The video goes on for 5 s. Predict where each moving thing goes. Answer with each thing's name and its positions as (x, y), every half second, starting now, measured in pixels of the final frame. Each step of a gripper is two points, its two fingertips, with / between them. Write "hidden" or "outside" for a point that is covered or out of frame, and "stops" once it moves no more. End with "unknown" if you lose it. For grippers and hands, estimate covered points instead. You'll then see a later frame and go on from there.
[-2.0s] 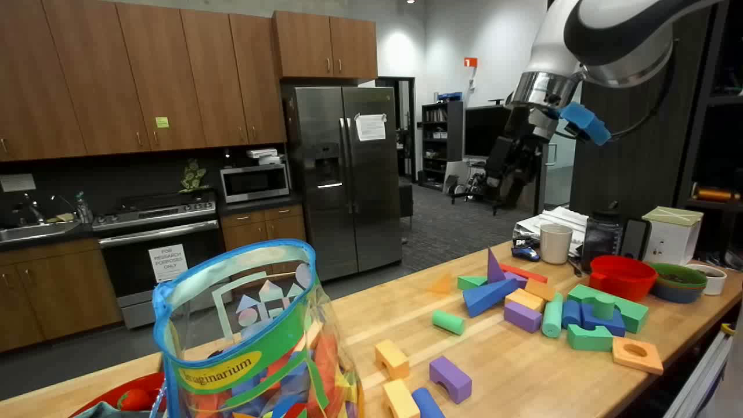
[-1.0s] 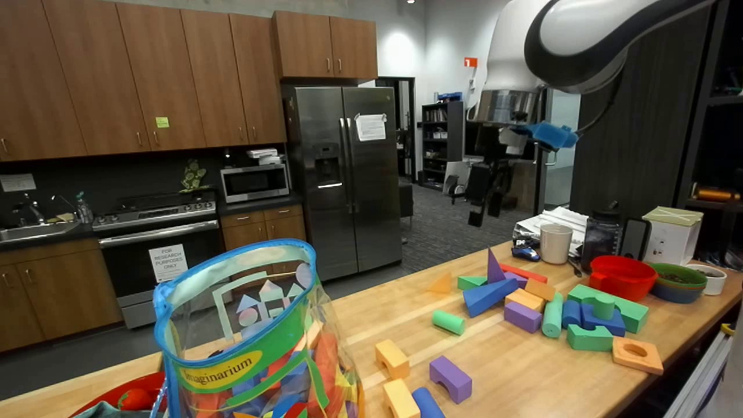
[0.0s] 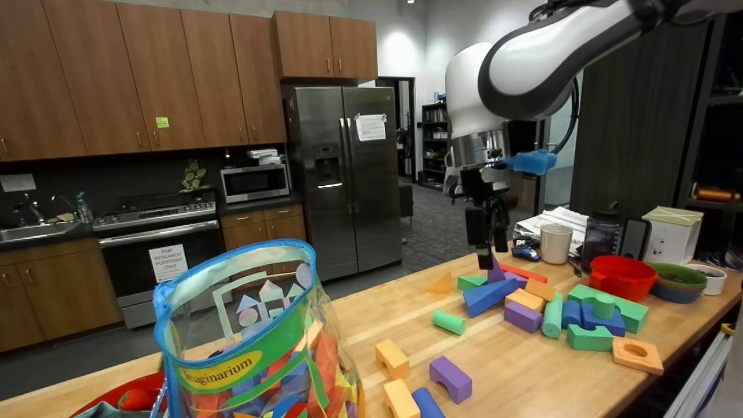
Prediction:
gripper: (501, 253)/(488, 269) (489, 262)/(478, 281) (455, 263)/(436, 276) (452, 282)/(420, 288) (462, 317)/(421, 325) (483, 315)/(438, 334) (499, 324)/(456, 349) (488, 330)/(447, 357) (474, 325)/(433, 349) (464, 325)/(421, 342) (470, 333)/(428, 350)

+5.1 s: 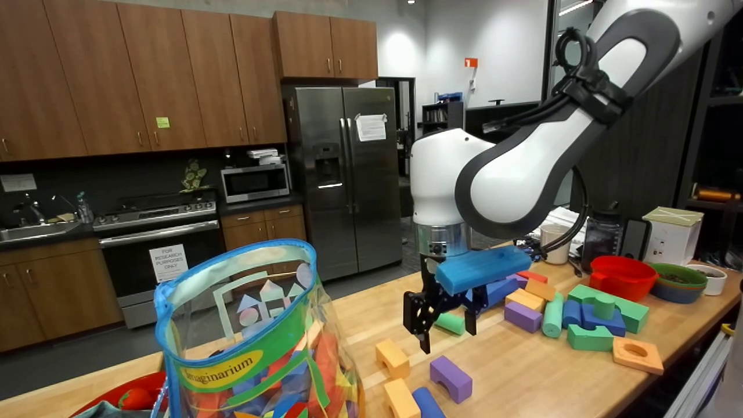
gripper: (469, 333)/(428, 349) (464, 330)/(426, 349) (463, 333)/(429, 353) (467, 336)/(432, 354) (469, 343)/(434, 360) (471, 348)/(434, 365) (469, 347)/(433, 364) (468, 348)/(432, 365) (469, 348)/(433, 365) (458, 327)/(422, 342) (461, 303)/(425, 313)

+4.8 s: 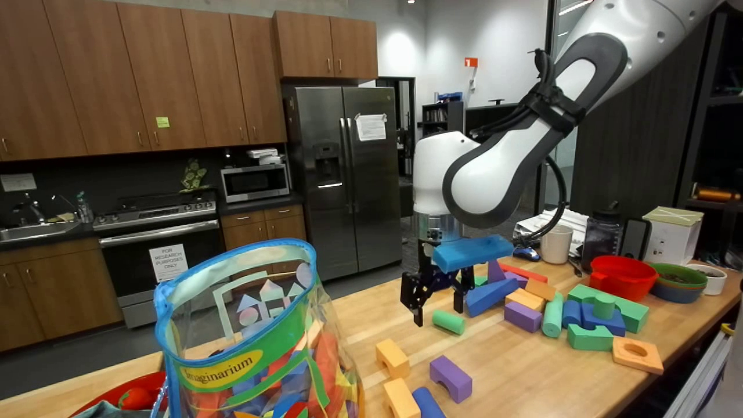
gripper: (457, 312)/(421, 324) (467, 286)/(431, 293) (495, 238)/(464, 244) (511, 222)/(486, 232) (506, 218)/(486, 229) (498, 195)/(479, 199) (492, 184)/(469, 181) (493, 177)/(470, 179) (486, 169)/(463, 171) stops

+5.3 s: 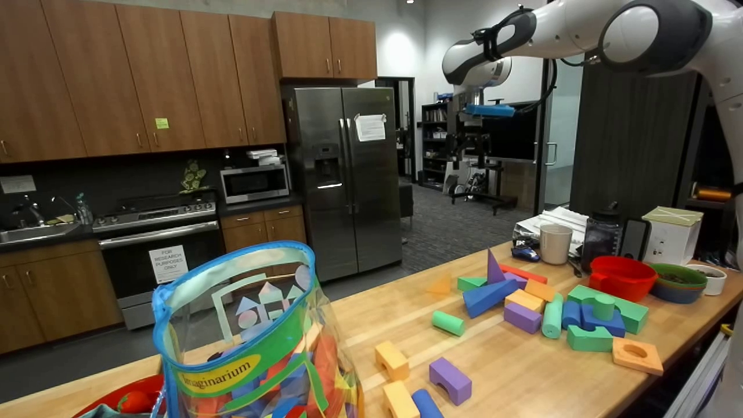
gripper: (481, 168)/(458, 169) (482, 169)/(459, 170) (505, 172)/(482, 172) (530, 190)/(507, 191) (542, 203)/(518, 206) (555, 210)/(532, 215) (541, 217)/(521, 221) (531, 222)/(510, 223) (526, 220)/(504, 221) (535, 237)/(513, 238) (531, 242)/(509, 244)

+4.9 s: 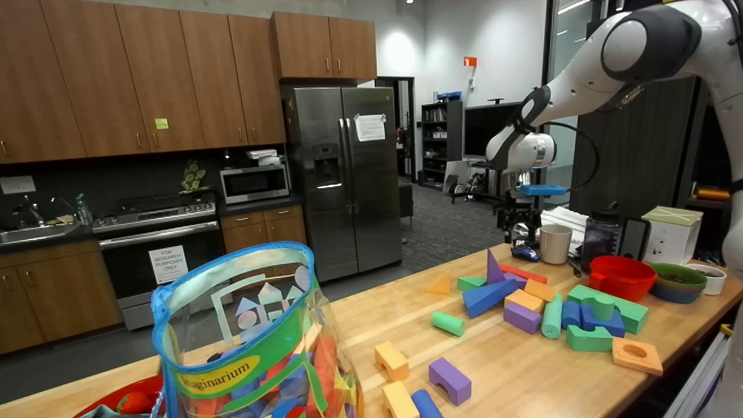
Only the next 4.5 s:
gripper: (531, 241)/(510, 243) (529, 245)/(508, 247) (531, 249)/(510, 252) (527, 254)/(508, 259) (525, 258)/(506, 263) (517, 251)/(498, 255) (514, 258)/(494, 261) (516, 265)/(495, 267) (510, 259)/(490, 262) (516, 257)/(496, 260)

